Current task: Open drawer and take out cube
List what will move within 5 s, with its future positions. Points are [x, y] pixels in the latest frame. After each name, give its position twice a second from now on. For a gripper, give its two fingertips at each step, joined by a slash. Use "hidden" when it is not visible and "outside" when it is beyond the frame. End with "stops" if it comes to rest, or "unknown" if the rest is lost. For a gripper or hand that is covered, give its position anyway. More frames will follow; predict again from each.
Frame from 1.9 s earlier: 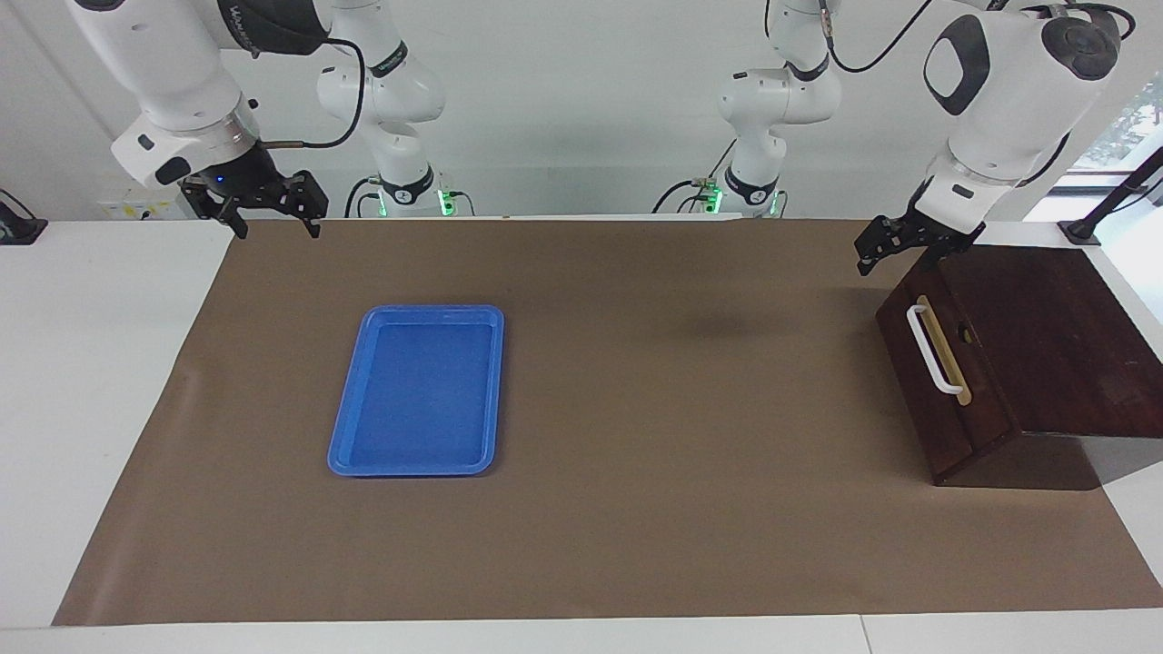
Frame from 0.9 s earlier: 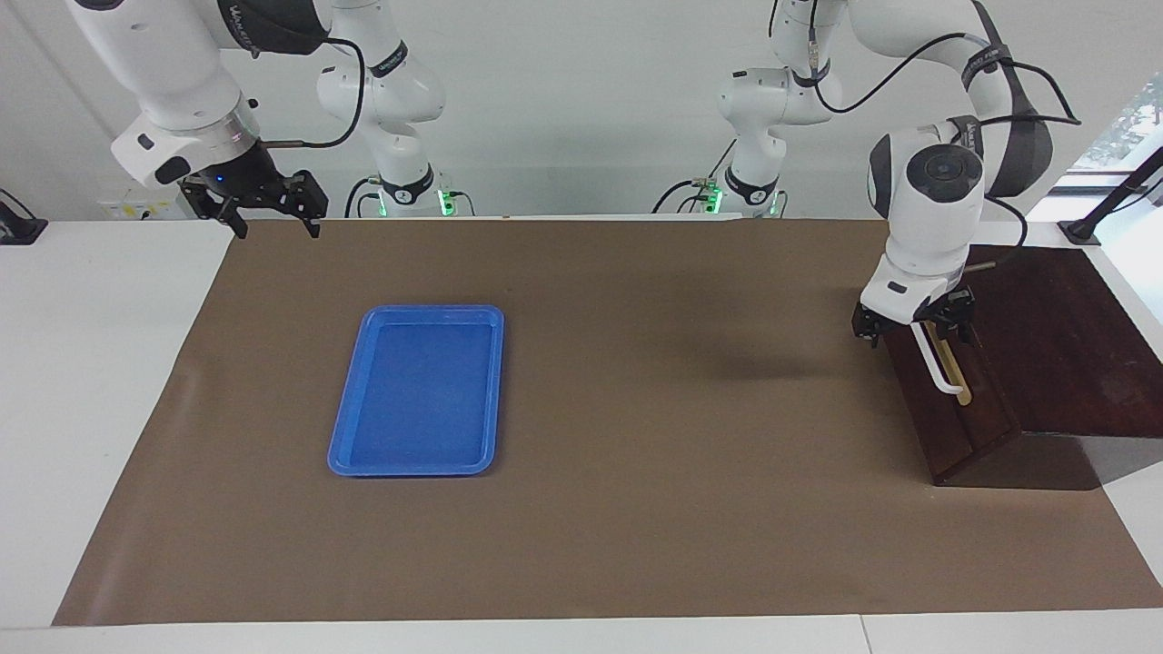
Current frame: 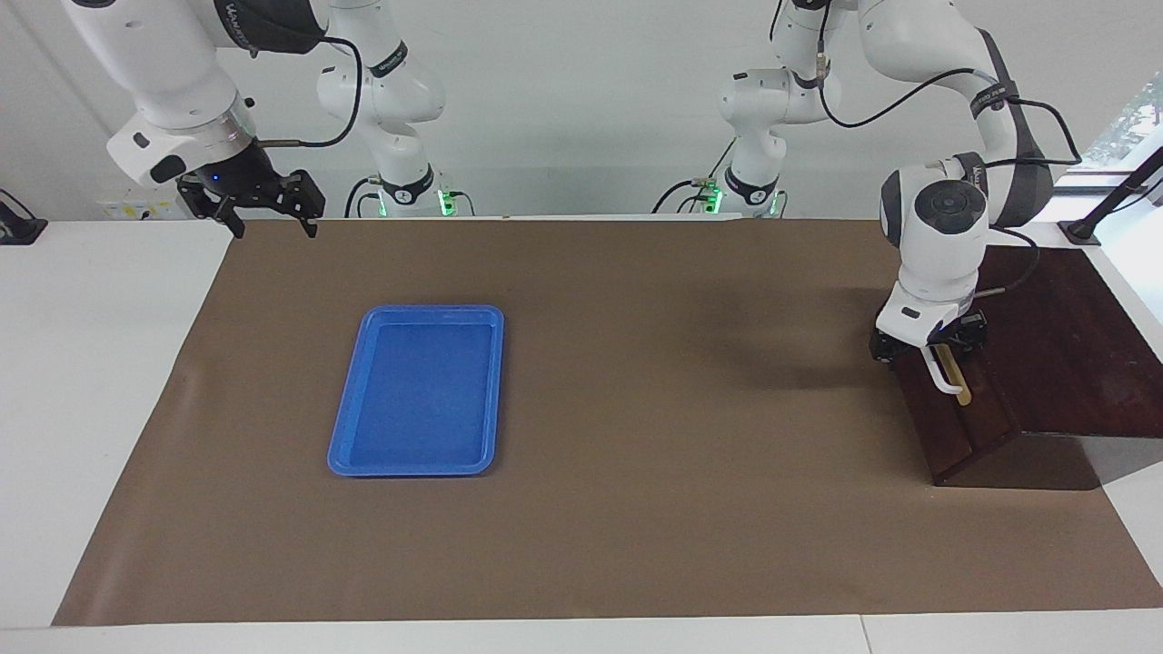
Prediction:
wooden drawer with white handle: [989, 352] [989, 352] [976, 352] [944, 352] [925, 352] stops
yellow cube: hidden hidden [958, 342] [933, 342] [913, 342] stops
robot's left gripper: [895, 365]/[955, 357] [880, 365]/[938, 358] [867, 367]/[926, 361] [826, 364]/[883, 362] [803, 363]/[860, 362] [798, 361]/[855, 360] [793, 344]/[854, 342] [857, 325]/[910, 307] [929, 346]/[932, 303] [938, 344]/[909, 300] [950, 341]/[913, 299]

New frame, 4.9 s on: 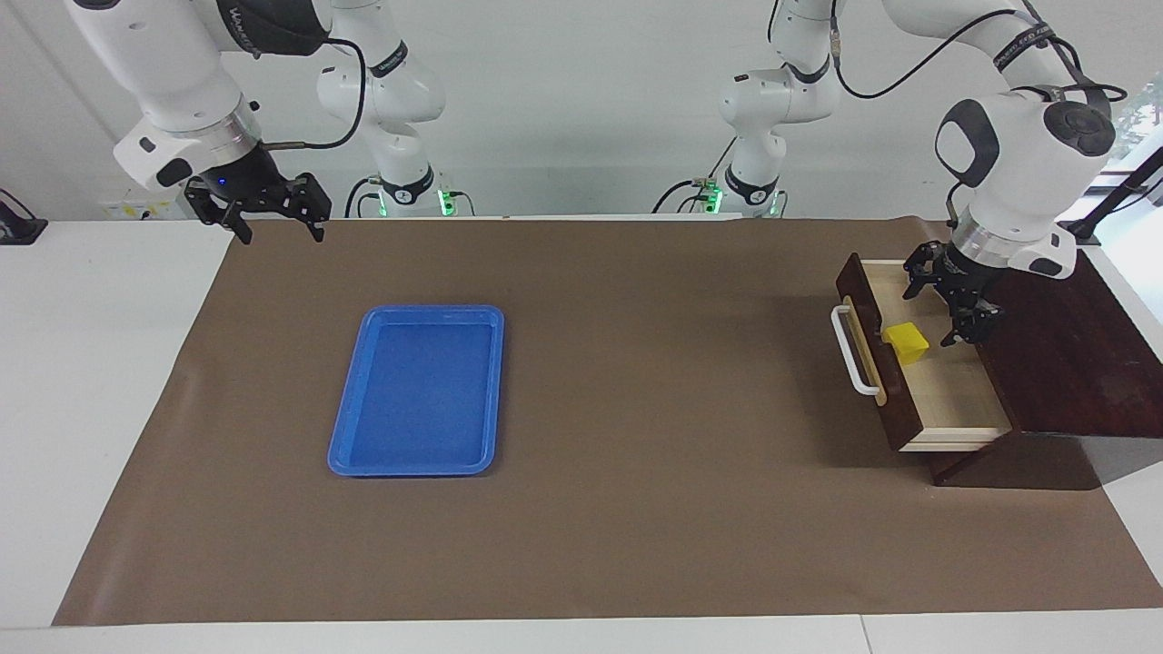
yellow cube: [905, 342] [905, 342] [905, 342] [905, 342] [905, 342] [905, 342] [909, 342] [920, 345] [845, 347] [767, 343] [728, 348]
robot's left gripper: [949, 341]/[912, 298] [948, 350]/[907, 309] [939, 356]/[898, 316] [935, 357]/[896, 318] [931, 357]/[896, 319] [923, 354]/[898, 326] [928, 352]/[907, 328] [948, 355]/[926, 328] [856, 361]/[846, 332] [778, 357]/[775, 327] [737, 361]/[733, 332]
robot's right gripper: [250, 239]/[317, 237] [250, 243]/[317, 241] [253, 243]/[320, 241] [256, 244]/[322, 241] [259, 245]/[325, 243] [304, 246]/[361, 252] [371, 242]/[414, 258] [447, 266]/[479, 292] [532, 281]/[556, 314] [594, 292]/[617, 330] [638, 323]/[651, 366]

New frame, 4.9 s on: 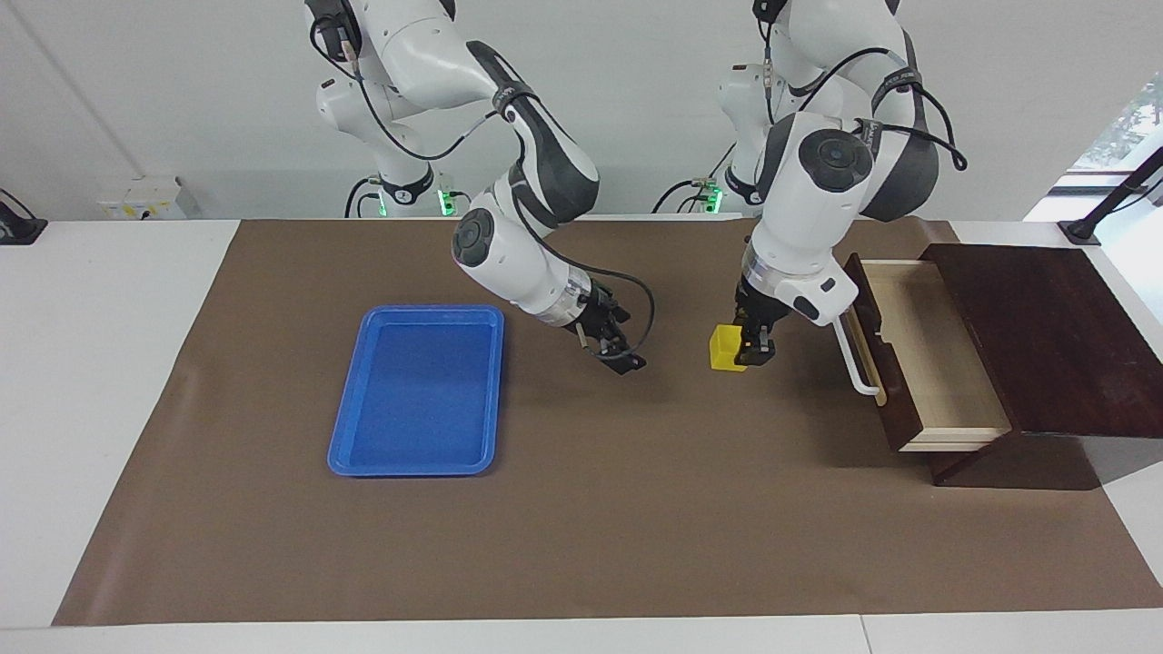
yellow cube: [729, 347] [727, 349] [728, 350] [729, 351] [726, 350] [723, 347] [723, 344] [723, 338] [723, 331] stops
robot's left gripper: [744, 362]/[740, 333] [744, 362]/[736, 334] [747, 363]/[736, 335] [746, 362]/[735, 334] [745, 362]/[735, 334] [741, 361]/[731, 333] [741, 357]/[731, 329] [743, 351]/[734, 323] [739, 343]/[729, 315] stops
robot's right gripper: [627, 322]/[641, 365] [655, 317]/[665, 362] [678, 311]/[685, 355] [684, 316]/[694, 361] [692, 321]/[704, 366] [695, 319]/[708, 364] [695, 319]/[708, 363] [702, 320]/[715, 363] [708, 316]/[721, 359] [710, 313]/[724, 356] [717, 323]/[725, 350]

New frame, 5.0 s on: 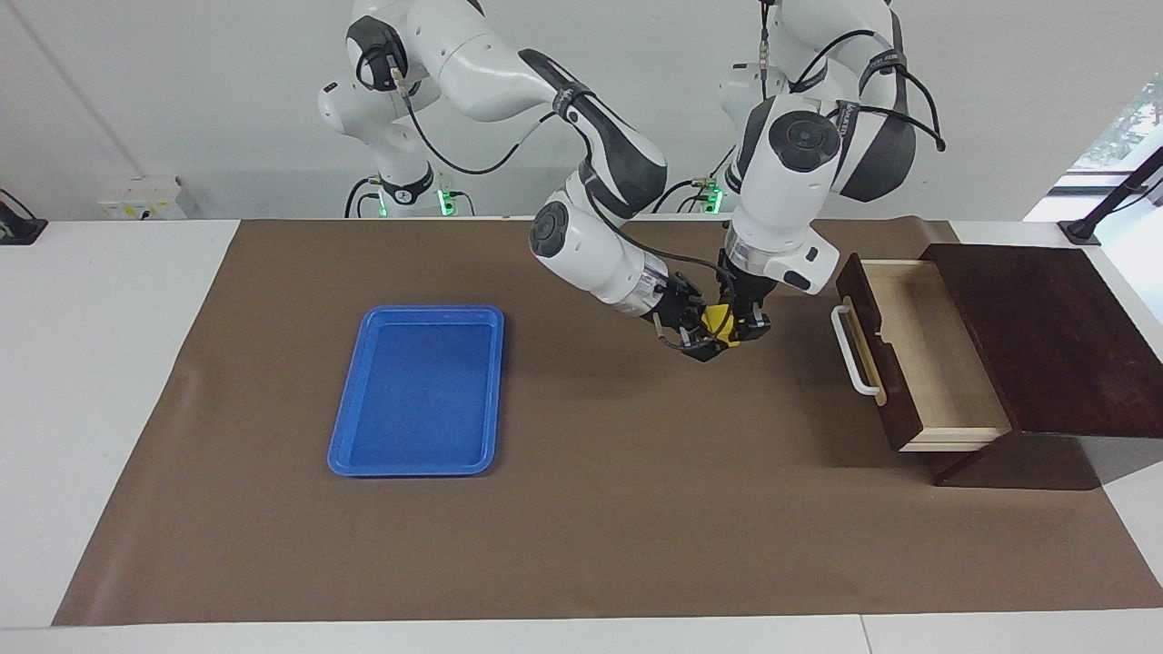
wooden drawer with white handle: [918, 352] [918, 352] [918, 352] [918, 352] [918, 352] [934, 352] [969, 352] [989, 352] stops
yellow cube: [720, 325] [719, 326] [713, 331] [679, 359] [577, 401] [483, 409] [436, 401] [404, 392] [414, 375] [415, 346] [397, 340]
robot's left gripper: [737, 338]/[726, 311] [735, 339]/[725, 312] [740, 344]/[727, 310] [776, 353]/[757, 305] [841, 373]/[823, 326] [896, 375]/[880, 330] [957, 369]/[938, 326] [963, 367]/[944, 324] [964, 354]/[954, 311] [881, 324]/[916, 295] [872, 306]/[914, 287]
robot's right gripper: [717, 323]/[725, 350] [716, 324]/[723, 351] [714, 327]/[721, 354] [690, 346]/[695, 376] [579, 405]/[573, 439] [485, 402]/[482, 434] [422, 399]/[420, 426] [410, 393]/[409, 418] [420, 373]/[421, 398] [428, 339]/[431, 362] [402, 340]/[403, 361]

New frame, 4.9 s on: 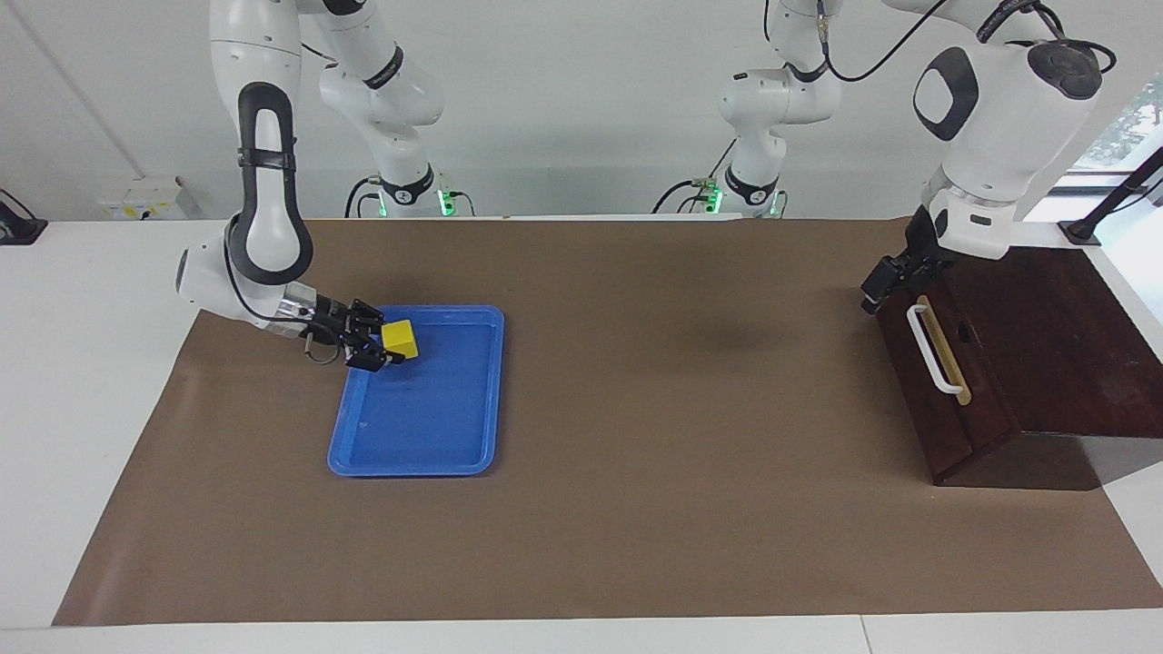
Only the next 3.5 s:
robot's left gripper: [872, 308]/[914, 288] [855, 282]/[907, 274] [849, 264]/[905, 261] stops
robot's right gripper: [404, 340]/[405, 361] [401, 343]/[401, 364] [398, 338]/[398, 370] [402, 332]/[400, 370] [382, 301]/[393, 339] [329, 287]/[374, 301] [283, 278]/[348, 271] [262, 232]/[328, 225]

